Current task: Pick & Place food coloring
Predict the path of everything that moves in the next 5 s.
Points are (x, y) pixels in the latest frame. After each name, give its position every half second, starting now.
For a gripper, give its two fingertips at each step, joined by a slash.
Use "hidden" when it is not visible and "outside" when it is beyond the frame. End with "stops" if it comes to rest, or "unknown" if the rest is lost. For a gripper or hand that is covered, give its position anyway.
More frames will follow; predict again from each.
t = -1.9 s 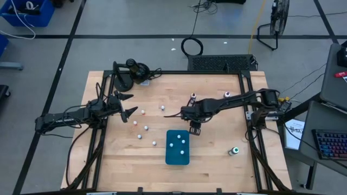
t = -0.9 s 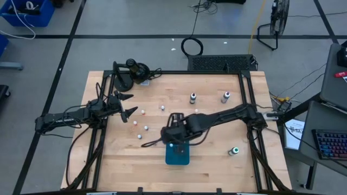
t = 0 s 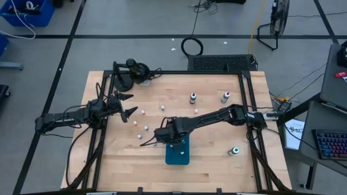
robot's right gripper: (173, 138)/(172, 134) (171, 141)/(170, 134) (174, 138)/(174, 129) (187, 114)/(189, 107) (195, 109)/(198, 103) (194, 110)/(197, 104) (193, 112)/(196, 106) (192, 113)/(195, 108) (193, 112)/(194, 110) (186, 122)/(187, 120) (172, 146)/(172, 144)

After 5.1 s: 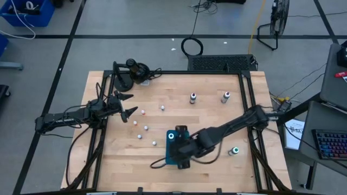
robot's right gripper: (173, 148)/(173, 145) (177, 151)/(177, 148) (176, 150)/(176, 147) (177, 151)/(177, 146) (176, 147)/(176, 142) (178, 108)/(180, 103) (189, 87)/(195, 81) (189, 95)/(193, 89) (189, 102)/(193, 95) (190, 99)/(192, 96) (188, 103)/(189, 100)

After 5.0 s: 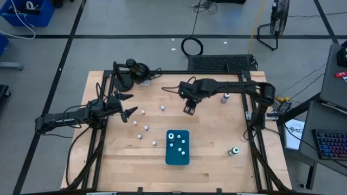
robot's right gripper: (188, 103)/(189, 100) (180, 132)/(181, 127) (182, 136)/(182, 131) (183, 136)/(183, 131) (184, 137)/(184, 133) (183, 139)/(184, 131) (188, 130)/(190, 123) (214, 96)/(220, 90) (222, 90)/(228, 85) (224, 97)/(230, 93) (222, 97)/(228, 93)

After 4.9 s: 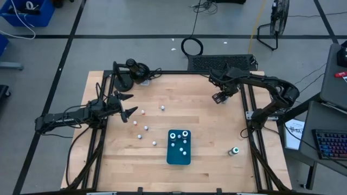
purple food coloring bottle: (226, 97) (226, 97) hidden (195, 116) (176, 146) hidden hidden hidden hidden (179, 143) (179, 143)
robot's right gripper: (223, 97)/(229, 93) (223, 100)/(228, 96) (219, 99)/(222, 97) (193, 120)/(194, 116) (178, 145)/(178, 140) (179, 146)/(178, 141) (180, 145)/(179, 141) (181, 144)/(181, 139) (181, 146)/(181, 136) (204, 152)/(209, 144) (227, 154)/(235, 147)

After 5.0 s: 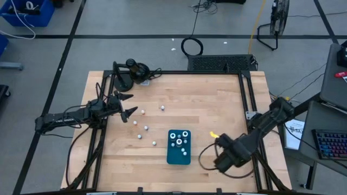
robot's right gripper: (227, 154)/(235, 147) (229, 154)/(236, 149) (230, 154)/(237, 149) (218, 151)/(220, 148) (193, 154)/(193, 149) (183, 147)/(183, 142) (190, 145)/(190, 140) (187, 147)/(188, 142) (187, 148)/(188, 143) (185, 147)/(185, 142) (182, 146)/(182, 141)

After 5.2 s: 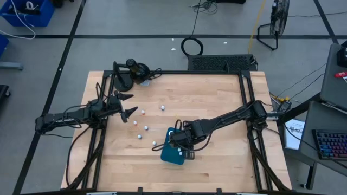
robot's right gripper: (183, 145)/(184, 140) (186, 146)/(186, 141) (185, 147)/(186, 141) (186, 148)/(187, 140) (193, 141)/(195, 134) (214, 133)/(212, 124) (226, 126)/(221, 116) (240, 115)/(238, 105) (228, 116)/(227, 107) (224, 119)/(223, 111) (220, 123)/(219, 115)

